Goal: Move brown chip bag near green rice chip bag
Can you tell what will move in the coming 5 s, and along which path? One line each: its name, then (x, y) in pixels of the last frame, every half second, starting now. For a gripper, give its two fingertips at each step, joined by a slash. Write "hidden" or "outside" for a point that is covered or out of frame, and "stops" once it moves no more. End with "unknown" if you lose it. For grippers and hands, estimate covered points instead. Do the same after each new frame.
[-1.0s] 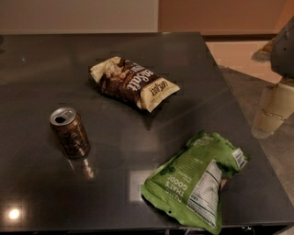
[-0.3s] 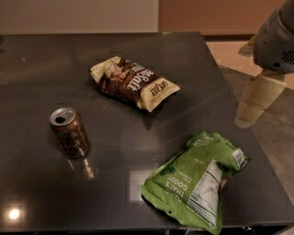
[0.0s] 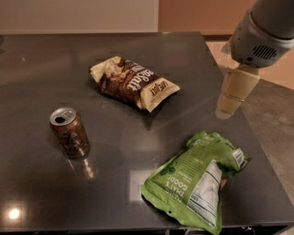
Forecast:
brown chip bag: (133, 84) (133, 84) (133, 84) (133, 84) (133, 84) (133, 84) (132, 84) (131, 87) (136, 92) (151, 93) (167, 95)
robot gripper: (223, 116)/(225, 50) (195, 107)/(201, 51) (166, 103)/(175, 55) (153, 103)/(163, 62) (140, 103)/(151, 69) (133, 102)/(143, 77) (137, 100)/(142, 86) (143, 98)/(146, 90) (153, 97)/(155, 92) (170, 98)/(172, 93) (187, 100)/(188, 95)

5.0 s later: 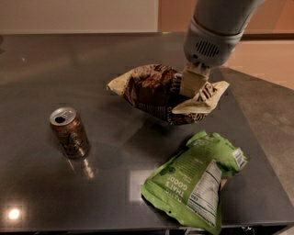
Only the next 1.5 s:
brown chip bag: (167, 95) (170, 103) (173, 112) (175, 117)
robot gripper: (187, 100)/(188, 95) (187, 108)/(191, 97) (188, 116)/(193, 99) (189, 121)/(195, 101)

